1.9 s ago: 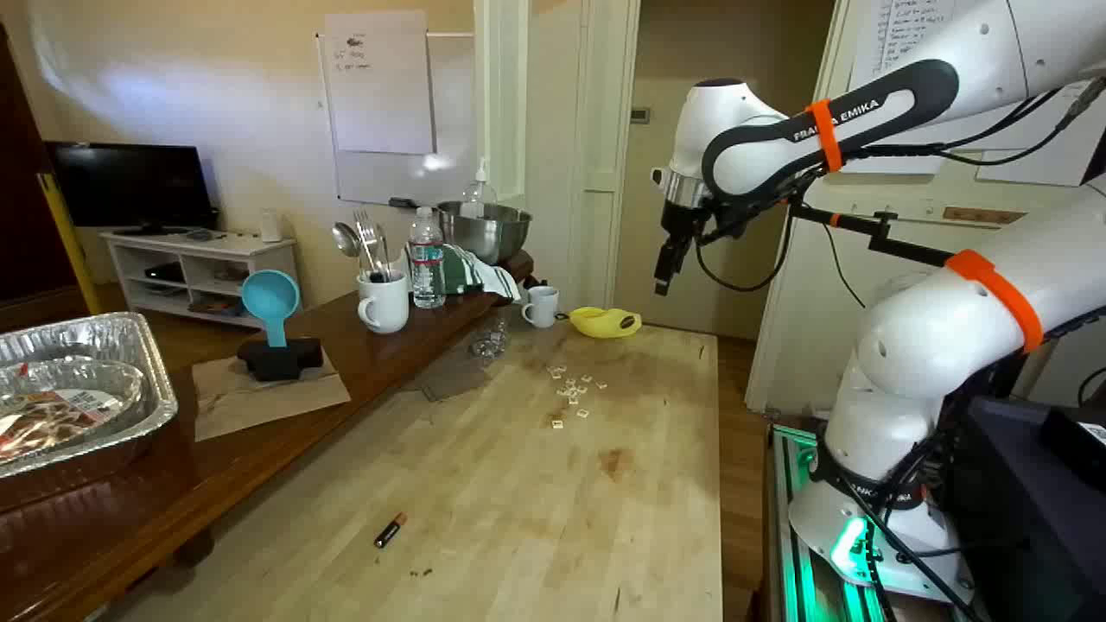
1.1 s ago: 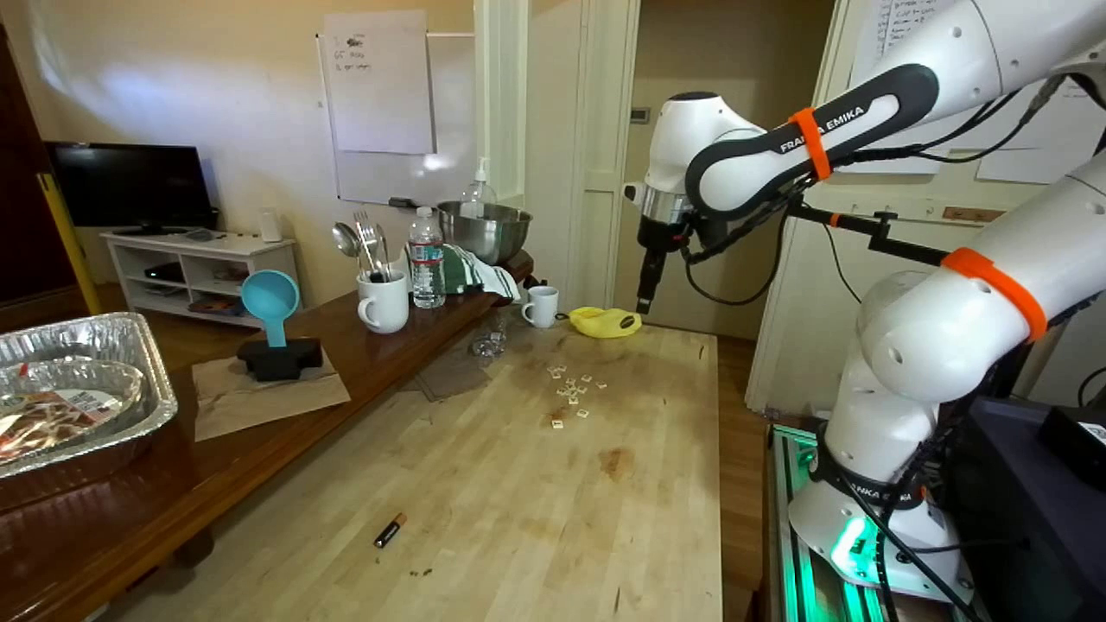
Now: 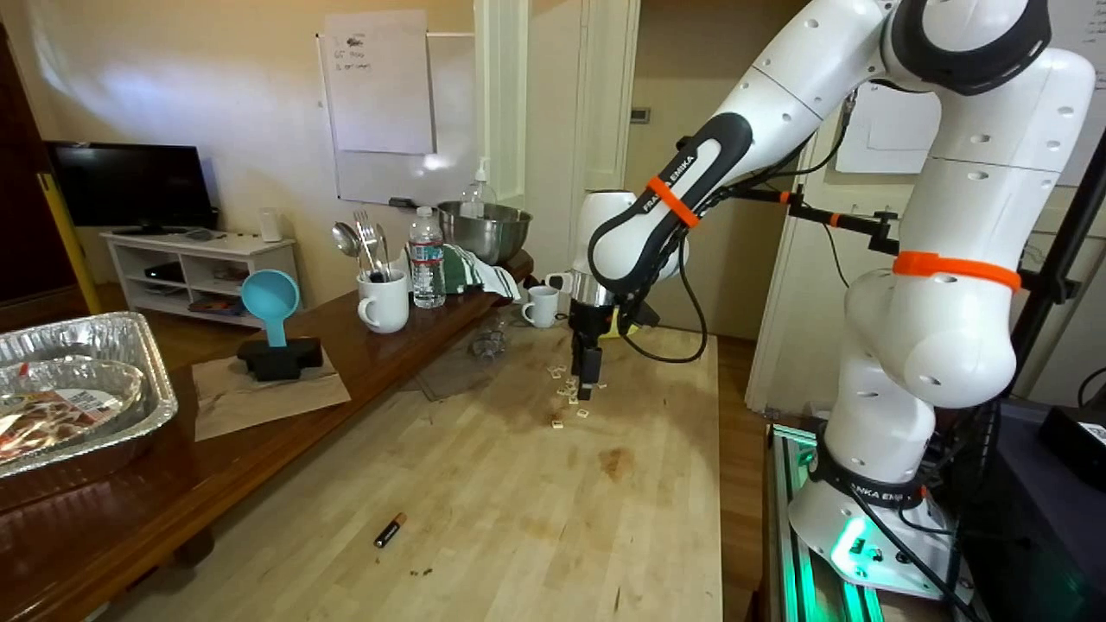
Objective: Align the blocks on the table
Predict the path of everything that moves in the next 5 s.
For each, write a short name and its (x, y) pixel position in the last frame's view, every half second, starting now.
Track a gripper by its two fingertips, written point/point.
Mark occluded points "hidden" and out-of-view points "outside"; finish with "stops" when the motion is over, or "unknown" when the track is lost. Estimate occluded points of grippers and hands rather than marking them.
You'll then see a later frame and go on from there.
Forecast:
gripper: (576, 376)/(583, 399) (576, 382)/(581, 405) (567, 395)/(567, 418) (564, 413)/(565, 421) (557, 421)/(557, 422) (551, 422)/(551, 422) (547, 421)/(547, 421) (551, 411)/(551, 411) (572, 412)/(572, 412) (577, 410)/(577, 410) (581, 406)/(581, 407)

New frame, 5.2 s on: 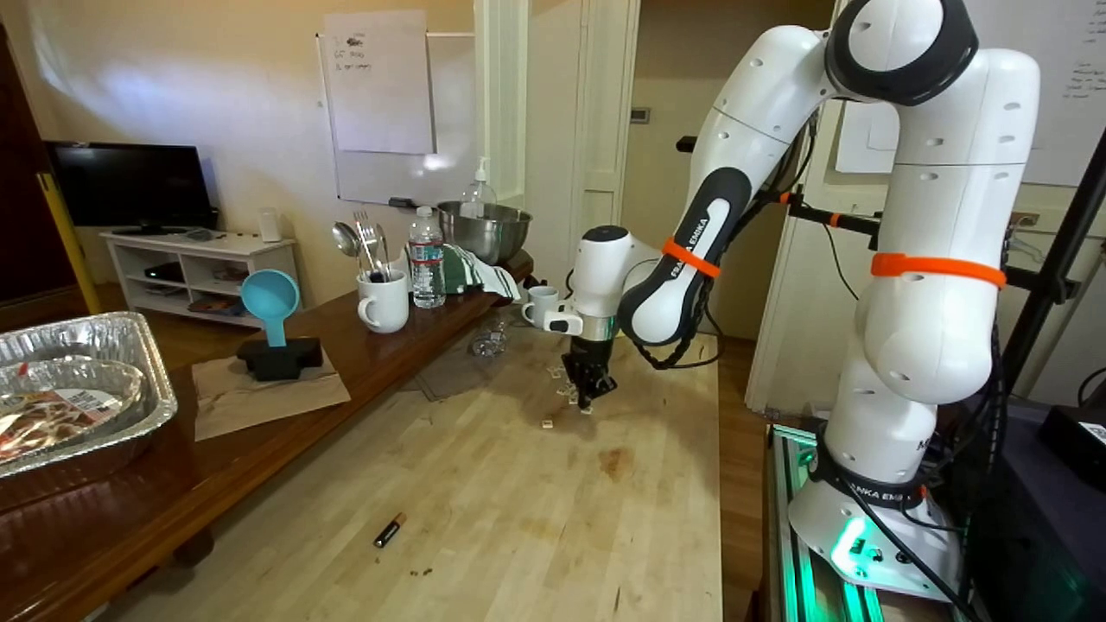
small white letter tile: (586, 411) (586, 411) (586, 411) (586, 411) (586, 411) (582, 414) (575, 417) (567, 421) stops
gripper: (583, 406)/(583, 406) (586, 401)/(587, 401) (586, 402)/(587, 402) (588, 405)/(588, 406) (587, 407)/(587, 407) (583, 410)/(583, 410) (580, 413)/(579, 413) (573, 419)/(572, 419) (571, 414)/(571, 414) (571, 405)/(571, 406) (559, 409)/(559, 409)

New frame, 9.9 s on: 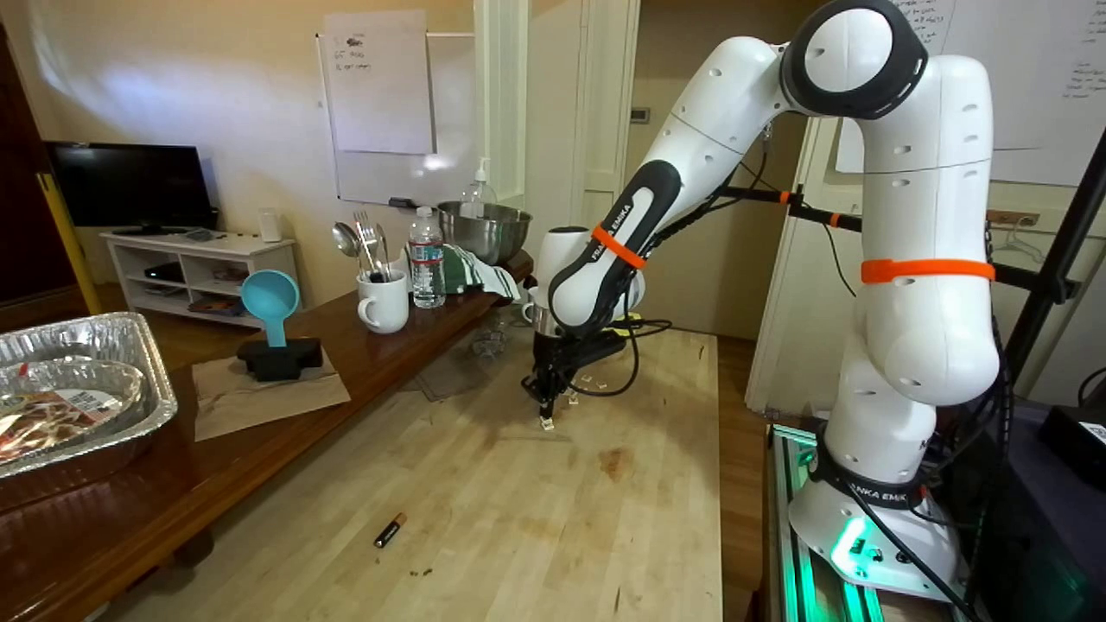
gripper: (546, 415)/(546, 415) (545, 417)/(544, 417) (544, 417)/(544, 417) (548, 419)/(548, 419) (548, 416)/(548, 416) (557, 407)/(557, 407) (566, 397)/(566, 398) stops

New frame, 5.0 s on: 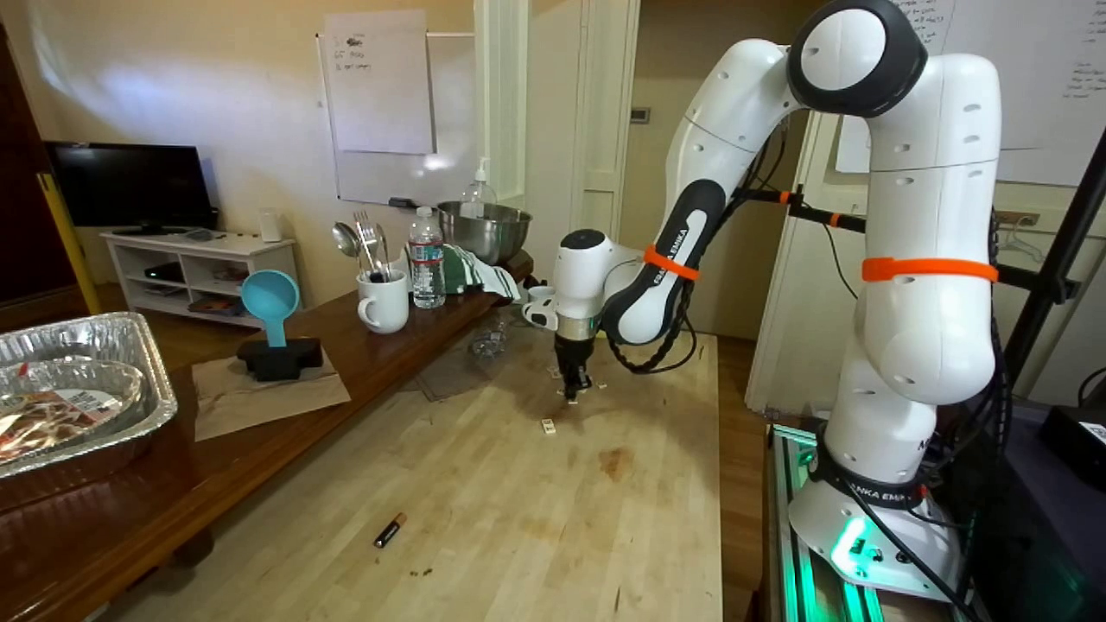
small white letter tile: (572, 401) (566, 406) (559, 410) (554, 413) (549, 413) stops
gripper: (569, 396)/(570, 396) (565, 399)/(565, 399) (560, 403)/(560, 403) (554, 408)/(554, 408) stops

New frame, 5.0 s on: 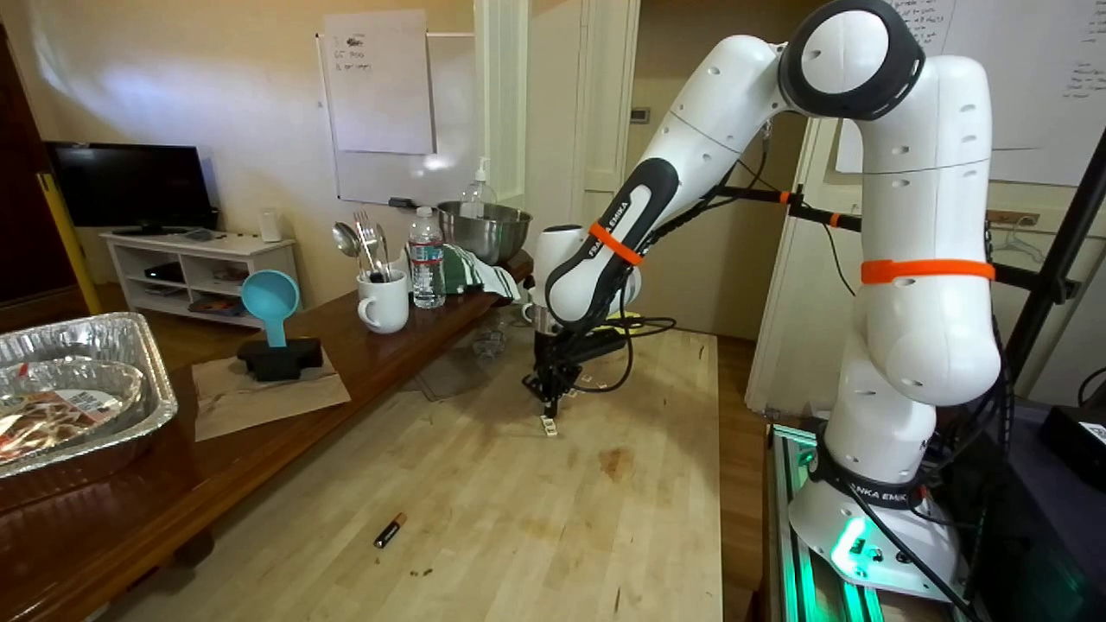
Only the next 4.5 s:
gripper: (551, 415)/(550, 415) (555, 413)/(554, 413) (556, 414)/(556, 414) (556, 414)/(555, 414) (554, 416)/(554, 416) (554, 416)/(554, 416) (553, 415)/(553, 415) (549, 408)/(549, 408) (555, 398)/(555, 398) (560, 385)/(560, 385)

